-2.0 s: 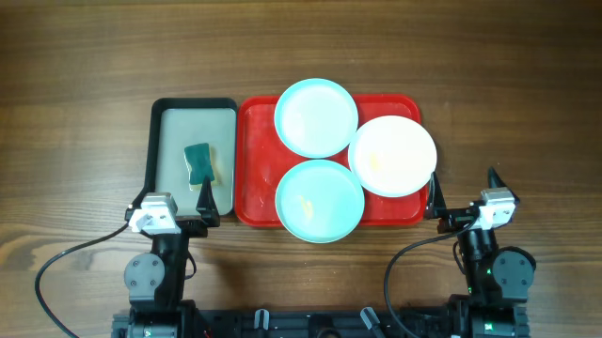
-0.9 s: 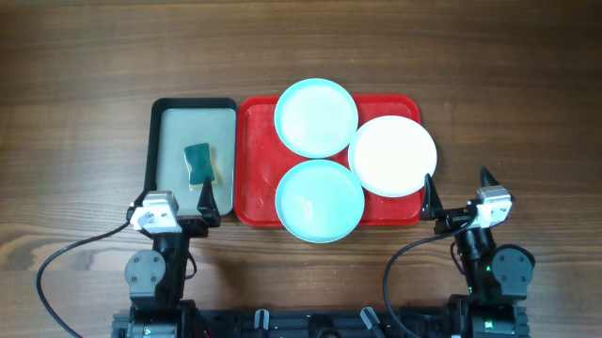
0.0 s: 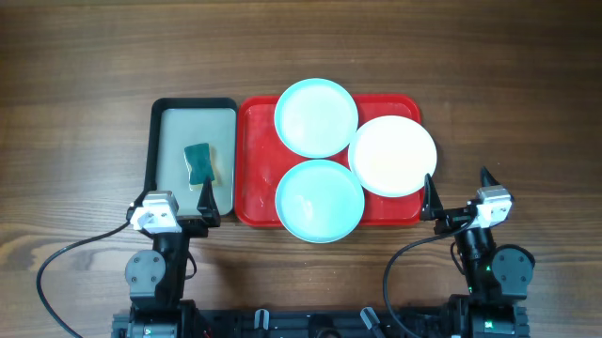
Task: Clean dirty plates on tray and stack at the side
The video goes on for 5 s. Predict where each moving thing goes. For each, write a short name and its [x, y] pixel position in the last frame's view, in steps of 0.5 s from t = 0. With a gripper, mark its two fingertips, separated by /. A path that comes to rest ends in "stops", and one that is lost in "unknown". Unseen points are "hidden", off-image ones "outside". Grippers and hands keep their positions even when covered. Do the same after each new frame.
robot's left gripper: [156, 180]/[205, 178] [156, 180]/[205, 178] [156, 180]/[205, 178] [156, 180]/[205, 178] [156, 180]/[205, 178] [135, 165]/[189, 160] [150, 147]/[202, 134] [176, 147]/[192, 142] stops
robot's right gripper: [429, 175]/[480, 168] [429, 175]/[480, 168] [429, 175]/[480, 168] [429, 175]/[480, 168] [428, 175]/[479, 168] [445, 147]/[503, 136] [424, 77]/[467, 87] [365, 103]/[391, 104] [355, 111]/[364, 111] [357, 113]/[360, 113] [355, 114]/[356, 114]

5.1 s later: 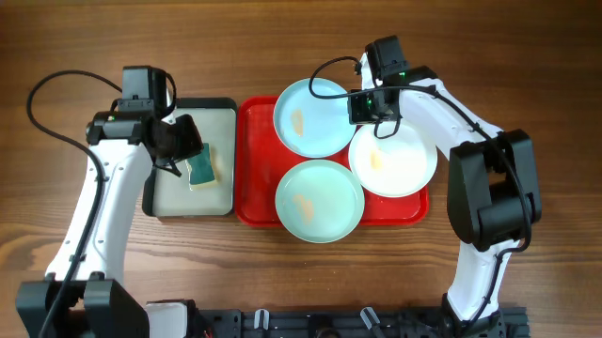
light blue plate: [315, 117] [315, 117] [315, 117] [315, 117] [309, 120] [304, 123] [297, 128] [293, 131] stops
green and yellow sponge: [199, 165] [199, 165] [195, 150] [191, 135] [189, 126] [189, 121] [186, 115] [189, 116] [196, 123] [203, 112] [263, 118]
robot's left gripper: [180, 149]/[194, 144] [190, 161]/[203, 157] [195, 170]/[208, 167] [198, 157]/[198, 157] [190, 135]/[190, 135] [190, 128]/[190, 127] [187, 124]/[187, 124] [187, 131]/[187, 131] [197, 121]/[197, 121] [202, 113]/[202, 113] [265, 117]/[265, 117]
robot's right gripper: [355, 114]/[356, 114] [355, 113]/[355, 113] [355, 112]/[355, 112] [347, 113]/[362, 112] [347, 118]/[347, 118] [341, 118]/[341, 118] [330, 123]/[330, 123] stops

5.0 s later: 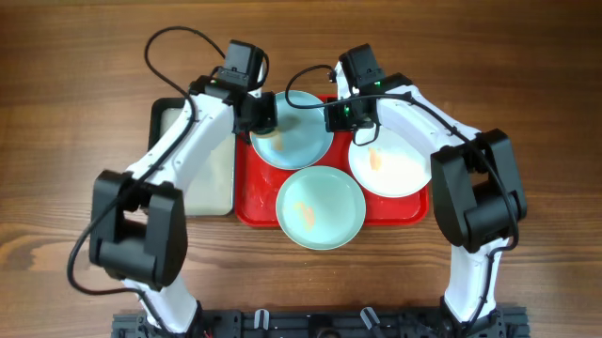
light blue plate: [293, 131] [293, 131] [296, 131] [294, 131] [295, 131] [295, 132] [294, 132] [295, 129] [279, 115] [240, 90] [200, 65]
green and yellow sponge: [263, 118] [270, 133] [296, 131] [274, 132] [286, 136] [249, 138] [183, 151] [187, 161] stops
robot's left gripper: [265, 117]/[265, 117] [271, 133]/[271, 133] [303, 133]/[303, 133] [277, 131]/[278, 131] [284, 144]/[284, 144] [263, 107]/[263, 107] [178, 159]/[178, 159] [181, 158]/[181, 158] stops
robot's right gripper: [329, 122]/[330, 122] [329, 122]/[330, 122] [333, 121]/[333, 121] [331, 121]/[331, 121] [331, 121]/[331, 121] [327, 121]/[336, 121] [325, 119]/[335, 118] [330, 122]/[331, 122] [333, 75]/[333, 75] [253, 73]/[254, 73] [208, 45]/[209, 45]

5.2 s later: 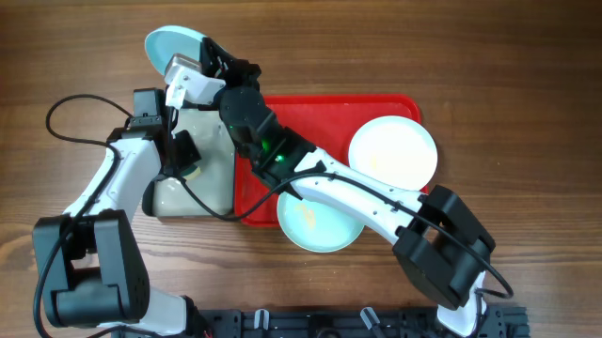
light blue plate: [184, 55] [317, 69] [451, 82] [462, 97] [474, 113] stops
mint green plate: [322, 209] [322, 209] [322, 209] [322, 209] [322, 209] [323, 209] [324, 209] [317, 210] [287, 157] stops
robot's right gripper: [206, 40]/[206, 40] [266, 58]/[266, 58] [498, 82]/[498, 82] [508, 130]/[524, 138] [385, 157]/[405, 157] [352, 197]/[362, 194] [361, 194]/[367, 193] [356, 200]/[361, 199] [331, 147]/[331, 147] [324, 145]/[334, 145] [320, 127]/[340, 121]

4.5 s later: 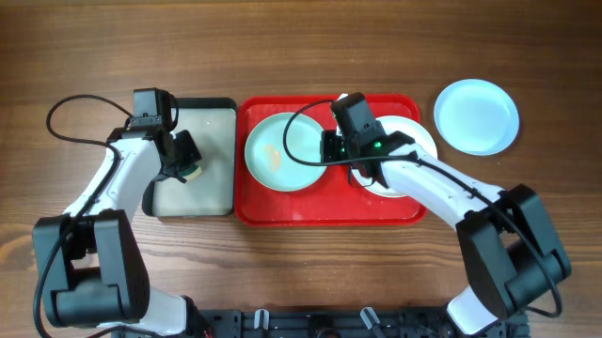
mint green plate: [287, 151] [287, 153] [286, 153] [296, 144] [294, 144] [297, 138] [297, 135] [296, 137] [294, 139] stops
green and yellow sponge: [187, 161] [187, 161] [187, 161] [187, 153] [195, 130] [227, 113] [260, 122] [271, 126] [278, 127] [285, 128] [285, 132]
robot's left gripper: [184, 161]/[184, 161] [184, 160]/[184, 160] [184, 160]/[184, 160] [185, 152]/[185, 152] [194, 129]/[194, 129] [219, 111]/[219, 111] [257, 120]/[257, 120] [266, 132]/[266, 131] [270, 141]/[270, 141] [293, 140]/[293, 140] [273, 137]/[273, 137]
robot's right gripper: [324, 145]/[334, 145] [320, 127]/[340, 121] [326, 141]/[327, 141] [333, 131]/[334, 131] [332, 132]/[332, 132] [335, 132]/[336, 132] [337, 130]/[337, 130] [329, 137]/[329, 137] stops

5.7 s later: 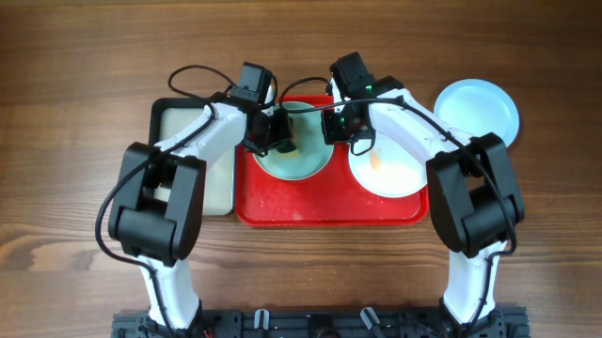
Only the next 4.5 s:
mint green plate: [293, 141] [284, 147] [284, 147] [286, 146] [263, 73] [213, 75] [220, 79] [228, 83] [386, 87] [470, 104]
green and yellow sponge: [283, 138] [258, 113] [191, 149] [191, 154] [185, 159] [181, 153] stops
robot's left gripper: [290, 140]/[290, 140] [256, 115]/[256, 115] [184, 151]/[184, 151] [188, 154]/[188, 154] [180, 160]/[180, 160] [173, 152]/[173, 152] stops
robot's right gripper: [330, 137]/[331, 136] [316, 140]/[331, 138] [318, 138]/[328, 137] [324, 138]/[324, 138] [308, 69]/[309, 69] [251, 55]/[251, 55] [221, 25]/[221, 25] [254, 61]/[254, 60] [433, 81]/[433, 82] [515, 115]/[527, 128]

